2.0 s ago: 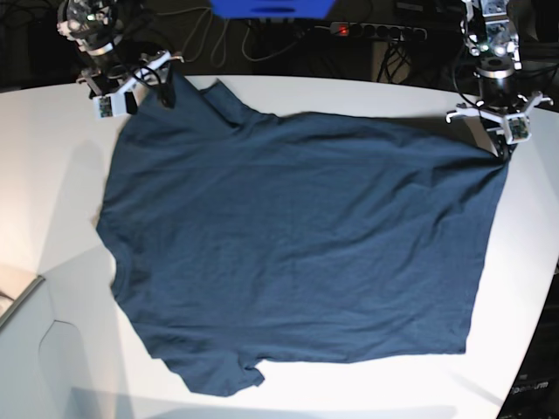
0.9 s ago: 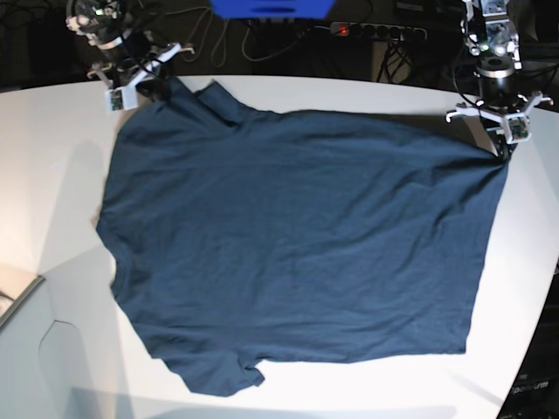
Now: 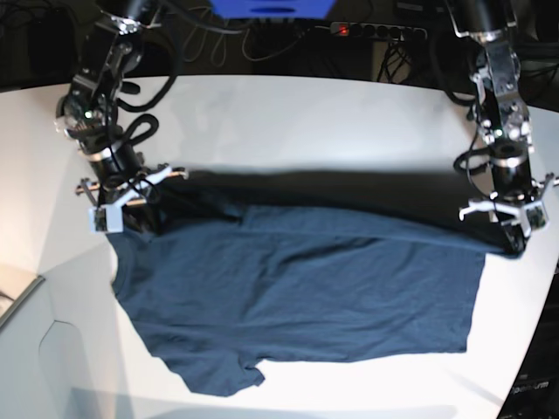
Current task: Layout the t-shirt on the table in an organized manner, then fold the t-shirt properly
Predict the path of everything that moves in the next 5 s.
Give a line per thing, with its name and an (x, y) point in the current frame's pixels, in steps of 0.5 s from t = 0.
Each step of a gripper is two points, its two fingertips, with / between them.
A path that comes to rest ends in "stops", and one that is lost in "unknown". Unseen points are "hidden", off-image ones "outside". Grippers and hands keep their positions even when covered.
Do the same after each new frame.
dark blue t-shirt: (292, 285) (290, 283) (289, 282) (288, 282) (288, 282) (287, 282) (286, 278) (281, 267) (274, 255) (268, 244) (266, 214)
robot's left gripper: (520, 246)/(519, 247) (508, 260)/(507, 261) (490, 276)/(489, 277) (510, 257)/(475, 265) (526, 213)/(494, 225) (513, 215)/(482, 226) (489, 221)/(488, 222) (493, 194)/(492, 194) (512, 191)/(512, 191) (518, 222)/(517, 223) (500, 155)/(499, 155)
robot's right gripper: (155, 231)/(153, 231) (158, 267)/(157, 267) (167, 267)/(155, 268) (154, 263)/(125, 266) (135, 224)/(106, 227) (143, 198)/(117, 199) (134, 197)/(119, 197) (107, 167)/(106, 168) (81, 189)/(80, 190) (59, 201)/(57, 201) (71, 133)/(70, 133)

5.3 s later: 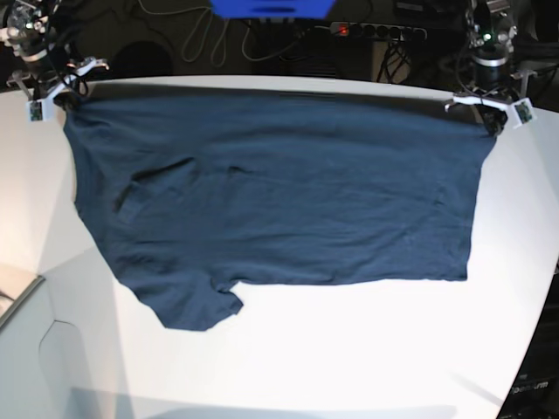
dark blue t-shirt: (266, 194) (266, 188) (266, 185) (266, 185) (266, 185) (266, 185) (268, 186) (275, 188) stops
robot's left gripper: (496, 133)/(495, 133) (496, 120)/(496, 120) (507, 125)/(489, 132) (555, 181)/(529, 198) (544, 243)/(518, 262) (504, 250)/(473, 266) (477, 245)/(444, 256) (471, 243)/(459, 248) (471, 244)/(459, 248) (479, 241)/(458, 248) (489, 239)/(460, 248)
robot's right gripper: (76, 110)/(74, 110) (79, 101)/(78, 101) (74, 95)/(50, 97) (50, 191)/(23, 189) (126, 261)/(101, 263) (126, 261)/(102, 259) (125, 260)/(102, 259) (123, 260)/(99, 259) (132, 257)/(106, 258) (131, 253)/(107, 253) (123, 253)/(116, 253)

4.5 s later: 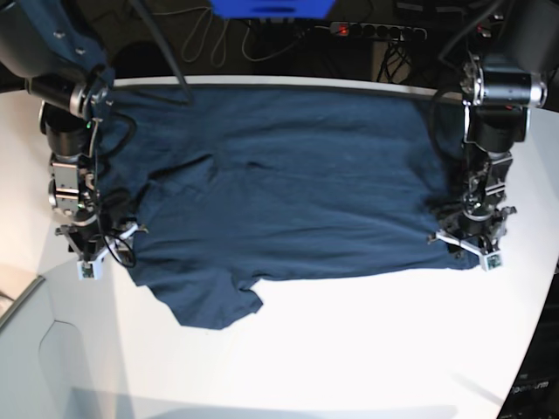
dark blue t-shirt: (276, 188) (275, 188) (274, 187) (275, 184) (278, 177) (277, 162) (270, 147) stops
robot's left gripper: (478, 241)/(458, 248) (488, 240)/(459, 249) (475, 243)/(474, 243) (473, 242)/(471, 242) (466, 253)/(464, 254) (482, 217)/(481, 217) (475, 173)/(469, 176) (513, 174)/(493, 185) (510, 186)/(492, 198) (498, 189)/(484, 197) (493, 201)/(492, 202)
robot's right gripper: (131, 253)/(106, 253) (124, 253)/(115, 253) (119, 251)/(117, 251) (111, 241)/(110, 241) (104, 248)/(103, 248) (92, 197)/(90, 197) (99, 158)/(97, 158) (103, 159)/(86, 160) (108, 163)/(90, 164) (108, 163)/(90, 164) (106, 182)/(88, 183)

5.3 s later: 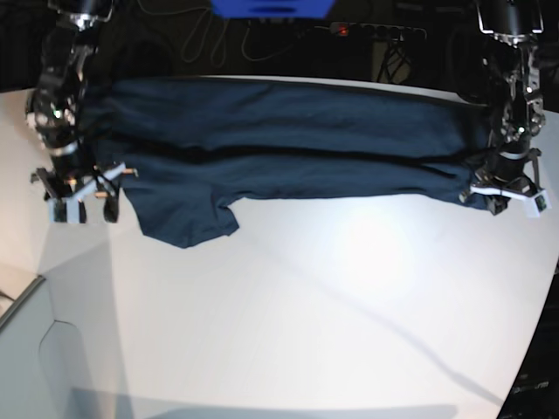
dark blue t-shirt: (271, 146) (271, 146) (271, 146) (280, 169) (281, 180) (283, 160) (280, 155) (277, 149) (276, 149) (275, 148) (274, 144)
robot's left gripper: (495, 211)/(495, 211) (495, 211)/(495, 212) (496, 214)/(495, 214) (501, 246)/(500, 247) (503, 271)/(502, 271) (492, 235)/(491, 236) (487, 201)/(487, 201) (500, 189)/(499, 190) (498, 174)/(497, 174) (497, 164)/(496, 164) (496, 164)/(495, 164)
robot's right gripper: (114, 218)/(88, 219) (147, 223)/(122, 226) (167, 221)/(155, 225) (134, 273)/(132, 274) (120, 275)/(118, 275) (125, 215)/(123, 216) (133, 150)/(131, 151) (135, 135)/(134, 135) (135, 133)/(133, 133) (136, 122)/(134, 122) (121, 122)/(119, 123)

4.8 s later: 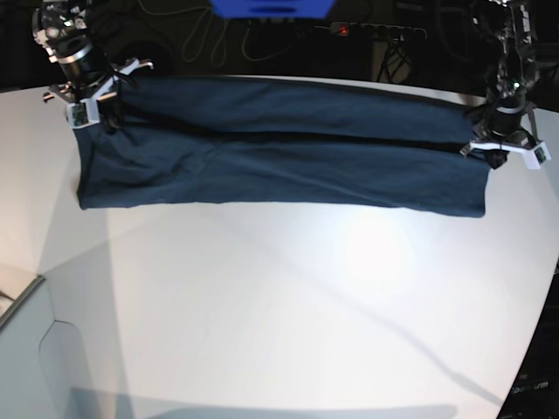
dark blue t-shirt: (274, 145) (273, 143) (273, 143) (273, 143) (273, 143) (272, 142) (271, 142) (246, 142) (226, 141) (216, 140) (214, 140)
robot's left gripper: (496, 164)/(495, 164) (498, 156)/(491, 161) (517, 146)/(493, 163) (495, 152)/(470, 168) (495, 150)/(475, 164) (480, 155)/(465, 164) (467, 161)/(465, 162) (390, 182)/(387, 182) (264, 171)/(262, 170) (237, 152)/(234, 151) (238, 156)/(223, 148)
robot's right gripper: (119, 125)/(117, 126) (132, 110)/(130, 110) (140, 111)/(121, 115) (140, 112)/(121, 116) (140, 113)/(121, 117) (140, 113)/(121, 117) (141, 114)/(121, 118) (146, 126)/(127, 130) stops

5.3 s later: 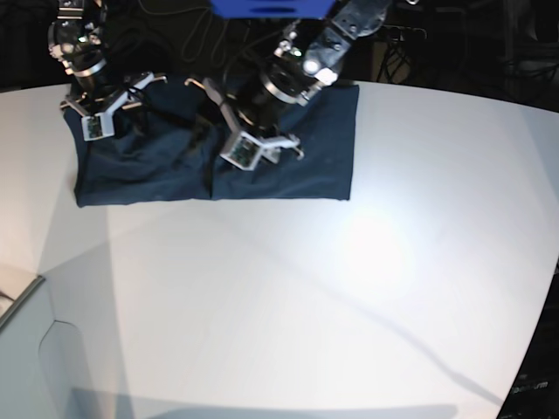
dark blue t-shirt: (214, 140) (214, 140) (214, 140) (214, 141) (220, 142) (230, 144) (240, 147) (274, 148) (291, 148) (298, 145) (303, 143)
robot's left gripper: (229, 167)/(201, 151) (273, 148)/(246, 132) (219, 139)/(197, 118) (375, 180)/(345, 170) (410, 156)/(384, 156) (403, 164)/(377, 165) (387, 167)/(362, 168) (390, 165)/(365, 167) (398, 162)/(373, 164) (442, 162)/(418, 166) (453, 164)/(429, 169)
robot's right gripper: (143, 133)/(124, 137) (120, 155)/(88, 159) (105, 154)/(75, 153) (102, 151)/(75, 149) (112, 153)/(102, 152) (108, 148)/(104, 149) (164, 172)/(160, 173) (276, 174)/(272, 177) (335, 151)/(331, 154) (339, 142)/(336, 145) (364, 126)/(356, 136)

